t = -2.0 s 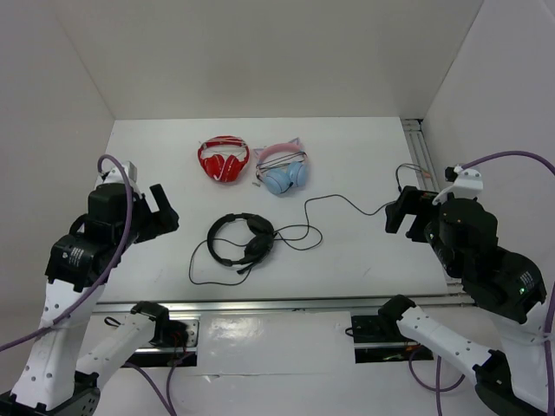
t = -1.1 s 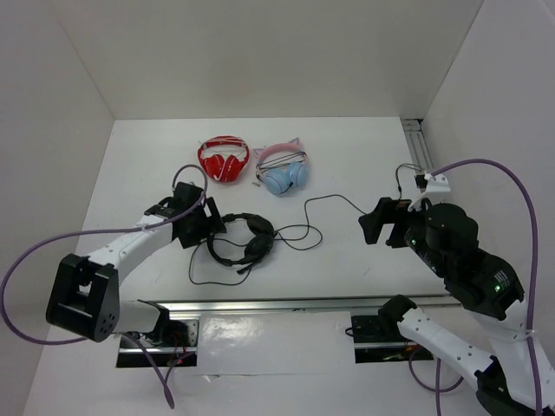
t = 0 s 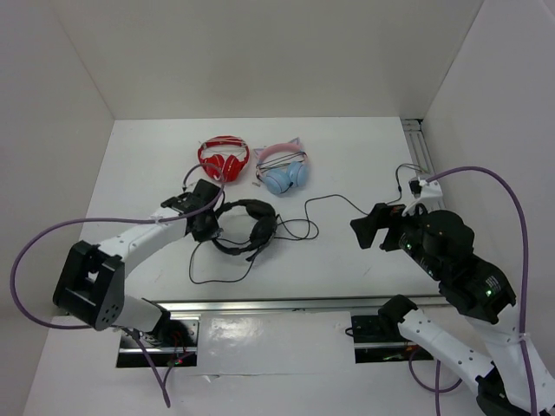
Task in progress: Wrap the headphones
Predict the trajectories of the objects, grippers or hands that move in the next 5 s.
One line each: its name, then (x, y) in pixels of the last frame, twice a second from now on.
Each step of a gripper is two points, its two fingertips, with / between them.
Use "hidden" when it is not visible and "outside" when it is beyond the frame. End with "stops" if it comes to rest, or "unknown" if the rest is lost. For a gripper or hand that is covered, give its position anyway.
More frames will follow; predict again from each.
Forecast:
black headset with cable: (245, 227) (242, 165) (234, 163) (231, 171) (218, 167) (209, 155) (225, 141) (230, 147) (224, 153) (217, 153) (214, 159)
robot's left gripper: (212, 237)/(215, 236) (203, 173)/(206, 172) (189, 167)/(193, 166) (188, 175)/(191, 174) (174, 174)/(178, 173) (164, 173)/(167, 171) (189, 164)/(191, 161) (198, 172)/(200, 170) (193, 179)/(195, 177) (188, 180)/(191, 178) (192, 190)/(194, 188)
robot's right gripper: (352, 221)/(382, 217) (328, 226)/(351, 215) (288, 228)/(303, 213) (258, 227)/(269, 215) (263, 233)/(263, 233) (259, 211)/(259, 211) (266, 219)/(266, 219) (239, 245)/(239, 245) (217, 248)/(217, 248) (215, 265)/(215, 265) (211, 256)/(211, 256)

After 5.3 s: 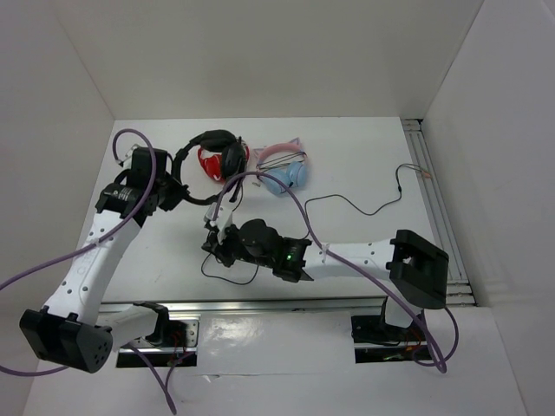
black headset with cable: (212, 164) (206, 160) (204, 157) (207, 166) (205, 179) (207, 188) (216, 193) (225, 196) (238, 201) (247, 206) (255, 211)
robot's left gripper: (185, 194)/(187, 191) (174, 185)/(176, 182) (177, 187)/(179, 185) (179, 195)/(181, 193) (173, 205)/(175, 203) (170, 208)/(172, 207) (176, 209)/(178, 208) (189, 207)/(192, 206) (203, 205)/(206, 205) (207, 206)/(210, 206) (218, 211)/(220, 212)
robot's right gripper: (203, 246)/(203, 246) (221, 262)/(221, 262) (212, 260)/(212, 260) (190, 257)/(190, 257) (186, 248)/(186, 248) (206, 219)/(206, 219) (228, 201)/(228, 201) (245, 195)/(245, 195) (262, 182)/(262, 182) (268, 175)/(271, 173) (271, 175)/(271, 175)

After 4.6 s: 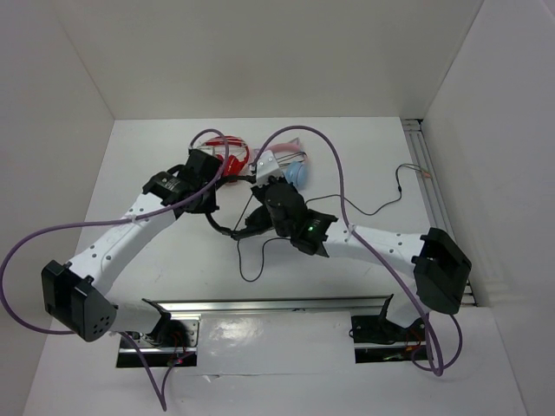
black headset with cable: (248, 207) (256, 211) (253, 215) (251, 218) (249, 221) (243, 214) (245, 213) (243, 210) (239, 195) (220, 162) (208, 156)
robot's left gripper: (207, 206)/(210, 206) (219, 211)/(222, 211) (223, 212)/(226, 213) (217, 223)/(220, 224) (208, 212)/(211, 212) (201, 204)/(204, 204) (201, 208)/(204, 208) (198, 204)/(201, 205) (198, 196)/(201, 196) (186, 169)/(189, 168) (163, 167)/(166, 165)
robot's right gripper: (268, 175)/(271, 173) (272, 174)/(272, 174) (281, 166)/(283, 165) (270, 186)/(272, 185) (252, 210)/(258, 204) (246, 198)/(257, 189) (240, 202)/(249, 194) (217, 195)/(224, 189) (220, 214)/(220, 214) (237, 239)/(237, 239) (218, 258)/(218, 258)

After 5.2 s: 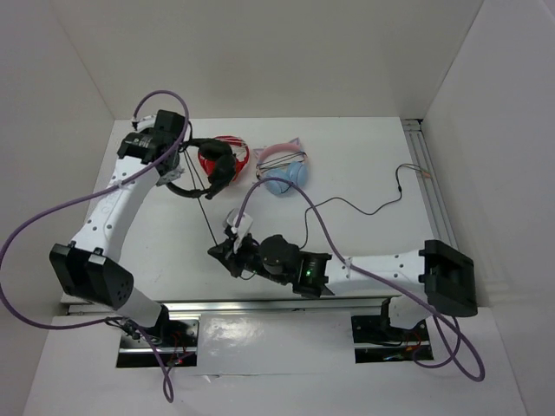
black headset with cable: (206, 166) (225, 216) (242, 226) (257, 231) (262, 230) (256, 212) (251, 194) (228, 141) (212, 130) (221, 178) (251, 224)
robot's left gripper: (164, 180)/(167, 179) (191, 214)/(194, 214) (214, 212)/(217, 212) (216, 218)/(220, 219) (222, 227)/(225, 228) (216, 212)/(219, 213) (204, 191)/(208, 191) (179, 142)/(183, 141) (172, 145)/(175, 144) (186, 193)/(189, 193) (214, 219)/(217, 219)
robot's right gripper: (209, 250)/(209, 250) (243, 200)/(243, 200) (278, 171)/(278, 171) (278, 167)/(279, 167) (274, 175)/(277, 172) (250, 196)/(255, 191) (233, 209)/(238, 203) (255, 242)/(255, 242) (224, 259)/(224, 259) (234, 220)/(234, 220) (287, 172)/(287, 172)

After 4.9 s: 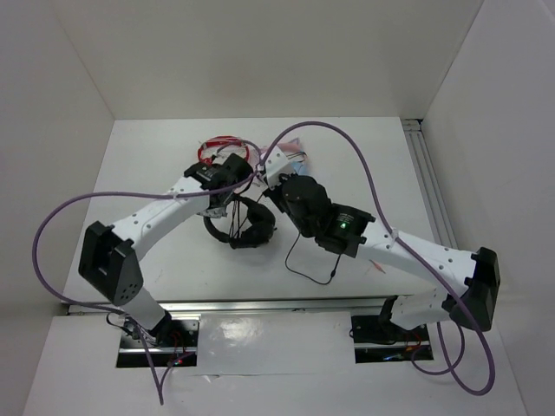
black headset with cable: (242, 223) (275, 227) (270, 227) (230, 167) (214, 147) (231, 185) (262, 227) (268, 211) (253, 192) (235, 171) (227, 164)
robot's left gripper: (204, 214)/(207, 214) (232, 216)/(235, 217) (228, 205)/(231, 207) (181, 169)/(185, 169) (168, 155)/(171, 154) (198, 194)/(201, 194) (215, 225)/(217, 226) (221, 199)/(224, 200) (209, 184)/(213, 185) (184, 170)/(187, 169) (179, 174)/(182, 172)
robot's right gripper: (278, 178)/(278, 178) (302, 171)/(302, 171) (253, 199)/(257, 194) (249, 244)/(252, 240) (229, 266)/(229, 266) (229, 230)/(229, 230) (292, 177)/(292, 177) (282, 163)/(282, 162) (247, 202)/(250, 199) (243, 225)/(244, 223) (253, 232)/(253, 232)

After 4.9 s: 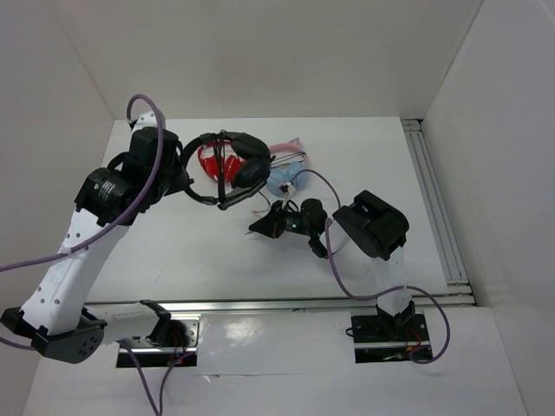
black headset with cable: (229, 168) (221, 152) (220, 166) (229, 205) (247, 230) (266, 246) (274, 259) (264, 251) (252, 222) (241, 222) (286, 229)
robot's left gripper: (183, 174)/(186, 173) (176, 166)/(179, 165) (176, 169)/(178, 168) (193, 196)/(196, 196) (213, 219)/(216, 220) (231, 224)/(234, 225) (254, 244)/(256, 245) (225, 237)/(227, 238) (214, 214)/(217, 214) (200, 220)/(203, 220) (246, 229)/(249, 228)
robot's right gripper: (249, 226)/(249, 226) (233, 234)/(233, 234) (223, 248)/(223, 248) (245, 213)/(245, 213) (278, 189)/(278, 189) (287, 193)/(288, 191) (299, 190)/(309, 180) (301, 184)/(319, 171) (307, 161)/(332, 154) (298, 175)/(327, 167) (327, 159)/(360, 159)

